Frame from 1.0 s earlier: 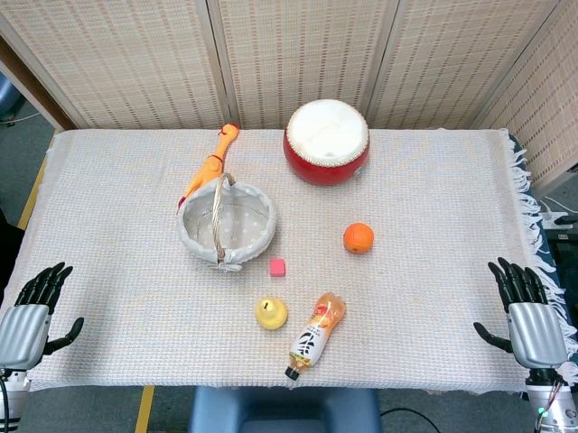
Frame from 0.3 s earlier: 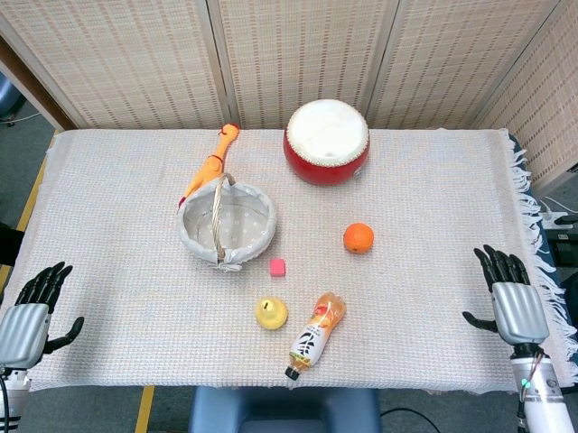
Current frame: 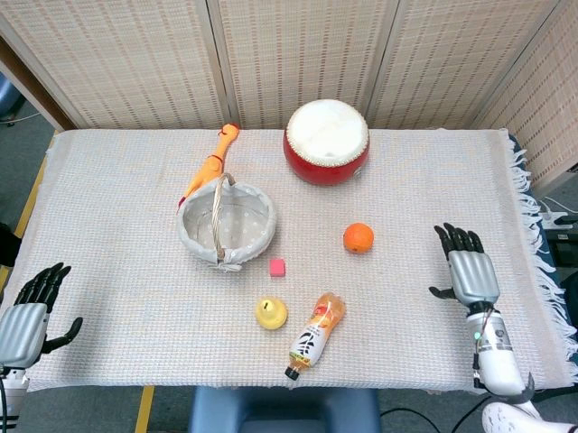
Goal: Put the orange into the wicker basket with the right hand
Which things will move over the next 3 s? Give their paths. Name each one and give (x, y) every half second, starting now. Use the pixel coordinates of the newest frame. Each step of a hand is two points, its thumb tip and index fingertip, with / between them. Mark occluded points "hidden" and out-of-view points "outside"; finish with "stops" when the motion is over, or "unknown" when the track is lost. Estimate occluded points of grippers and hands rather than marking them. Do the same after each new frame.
orange: (359, 238) (359, 238) (359, 238) (330, 232) (280, 210) (256, 216) (230, 220)
right hand: (431, 289)/(435, 227) (371, 267)/(373, 211) (350, 257)/(353, 207) (316, 244)/(320, 199) (266, 224)/(267, 178) (248, 233)/(245, 178) (252, 232)/(248, 173)

